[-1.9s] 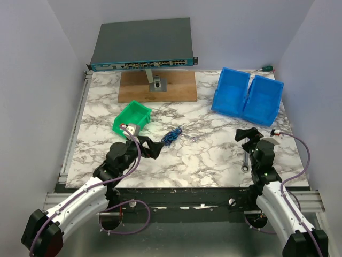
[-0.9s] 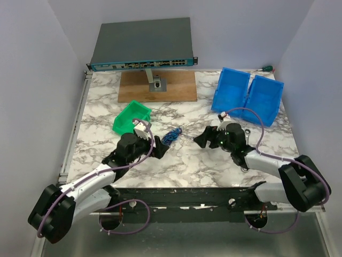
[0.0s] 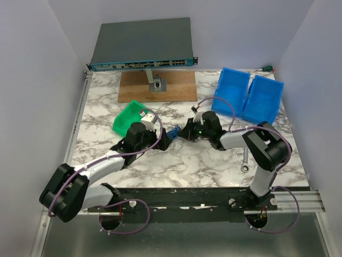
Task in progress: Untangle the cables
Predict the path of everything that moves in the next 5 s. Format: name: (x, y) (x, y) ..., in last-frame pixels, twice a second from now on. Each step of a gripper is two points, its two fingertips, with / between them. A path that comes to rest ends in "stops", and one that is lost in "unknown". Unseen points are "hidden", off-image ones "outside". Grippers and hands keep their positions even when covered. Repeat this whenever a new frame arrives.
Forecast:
tangled blue, purple and black cables: (172, 135) (173, 135) (174, 135) (174, 135) (174, 135) (181, 139) (184, 140) (184, 139) stops
robot's left gripper: (157, 136)/(172, 140) (155, 133)/(169, 138) (156, 134)/(170, 138) (164, 136)/(176, 140) (167, 139)/(173, 140) (178, 145)/(178, 145) (180, 144)/(180, 144) (180, 144)/(180, 144) (180, 145)/(180, 145) (167, 136)/(168, 136) (157, 134)/(167, 136)
robot's right gripper: (178, 134)/(178, 134) (180, 131)/(180, 131) (184, 133)/(184, 133) (190, 135)/(190, 135) (188, 137)/(193, 134) (186, 136)/(196, 133) (187, 134)/(199, 131) (194, 131)/(205, 130) (187, 136)/(188, 136) (195, 129)/(195, 129) (200, 131)/(200, 131)

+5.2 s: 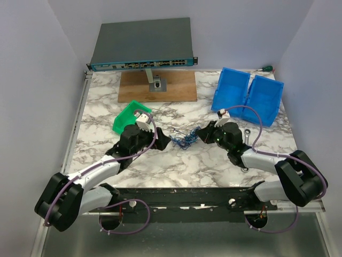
tangled blue, purple and black cables: (186, 139) (185, 143) (186, 143) (195, 136) (194, 137) (191, 138) (194, 138) (199, 134) (196, 132) (186, 137) (183, 139)
robot's left gripper: (156, 134)/(170, 138) (166, 133)/(179, 139) (176, 140)/(181, 143) (176, 147)/(176, 147) (169, 141)/(180, 147) (173, 141)/(185, 151) (179, 150)/(179, 150) (177, 140)/(178, 140) (172, 138)/(172, 138) (166, 146)/(167, 146) (168, 148)/(168, 148)
robot's right gripper: (197, 131)/(197, 131) (192, 134)/(193, 134) (194, 133)/(194, 133) (211, 127)/(211, 127) (202, 129)/(202, 129) (195, 132)/(196, 131) (199, 129)/(199, 129) (216, 128)/(216, 128) (218, 127)/(220, 128) (201, 128)/(213, 129) (195, 131)/(207, 132)

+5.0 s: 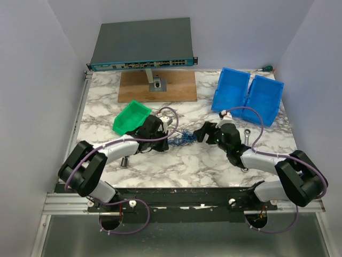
tangled blue, purple and black cables: (183, 139) (183, 144) (183, 146) (183, 147) (184, 145) (192, 139) (192, 139) (181, 148) (183, 149) (179, 148) (182, 141)
robot's left gripper: (168, 148)/(168, 148) (172, 150)/(176, 153) (173, 137)/(184, 143) (179, 138)/(188, 142) (187, 142)/(188, 142) (167, 134)/(167, 134) (164, 131)/(174, 134) (178, 138)/(187, 141) (185, 142)/(185, 143) (180, 140)/(180, 140) (180, 138)/(180, 138)
robot's right gripper: (195, 131)/(207, 132) (190, 135)/(201, 134) (191, 133)/(202, 133) (198, 130)/(206, 132) (198, 134)/(198, 134) (216, 131)/(216, 131) (200, 134)/(200, 134) (194, 134)/(194, 134) (191, 135)/(196, 134) (185, 141)/(190, 139) (187, 137)/(187, 137)

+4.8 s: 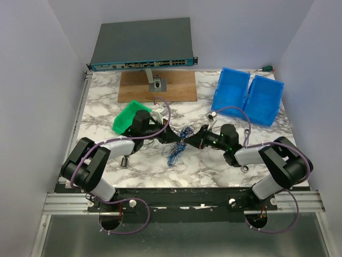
tangled blue, purple and black cables: (178, 146) (186, 136) (189, 133) (185, 138) (179, 145) (179, 143) (177, 145) (175, 144) (175, 142) (175, 141) (175, 139)
robot's left gripper: (181, 138)/(181, 138) (169, 130)/(169, 130) (157, 129)/(158, 129) (165, 132)/(176, 135) (178, 135)/(187, 140) (168, 131)/(180, 139) (180, 132)/(190, 141) (176, 134)/(176, 134) (174, 133)/(174, 133) (175, 132)/(175, 132) (175, 128)/(175, 128)
robot's right gripper: (184, 140)/(184, 140) (209, 127)/(209, 127) (218, 128)/(218, 128) (198, 134)/(198, 134) (193, 135)/(193, 135) (194, 134)/(194, 134) (193, 134)/(193, 134) (192, 134)/(192, 134) (192, 132)/(203, 132) (188, 139)/(196, 135) (191, 143)/(198, 137)

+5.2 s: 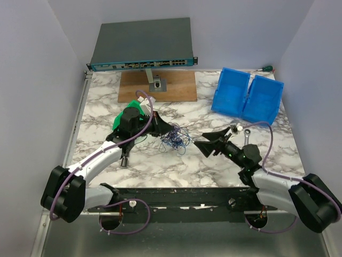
tangled blue, purple and black cables: (175, 138) (179, 140) (179, 139) (178, 135) (184, 135) (184, 137) (183, 137) (183, 138) (183, 138) (188, 136) (193, 134)
robot's left gripper: (174, 127)/(174, 127) (177, 127)/(177, 127) (177, 129)/(177, 129) (152, 131)/(152, 131) (142, 130)/(142, 130) (149, 134)/(149, 134) (150, 133)/(163, 132) (169, 126)/(184, 130) (178, 137)/(181, 138) (164, 133)/(164, 133) (154, 127)/(154, 127)
robot's right gripper: (194, 142)/(202, 134) (185, 148)/(191, 139) (185, 143)/(185, 143) (190, 130)/(190, 130) (215, 130)/(217, 130) (202, 131)/(215, 133) (195, 133)/(207, 134) (201, 133)/(209, 133) (201, 134)/(201, 134) (210, 130)/(210, 130) (218, 131)/(218, 131)

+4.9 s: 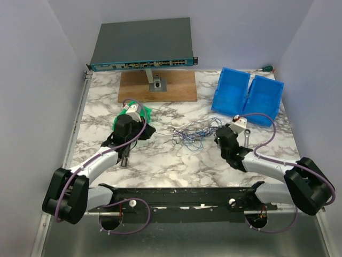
tangled blue, purple and black cables: (194, 133) (187, 138) (187, 142) (186, 142) (183, 144) (182, 144) (183, 143) (183, 143) (182, 144) (182, 142) (183, 139)
robot's left gripper: (154, 128)/(154, 128) (161, 127)/(174, 132) (172, 130)/(183, 137) (170, 131)/(183, 138) (169, 149)/(181, 151) (171, 144)/(181, 144) (176, 141)/(176, 141) (168, 137)/(177, 139) (172, 138)/(183, 142) (177, 141)/(178, 141) (171, 144)/(172, 144)
robot's right gripper: (221, 131)/(221, 131) (197, 134)/(198, 134) (190, 137)/(199, 135) (196, 137)/(202, 137) (187, 143)/(187, 143) (185, 143)/(187, 143) (185, 143)/(191, 142) (187, 142)/(187, 142) (186, 143)/(186, 143) (191, 139)/(191, 139) (206, 130)/(211, 131)

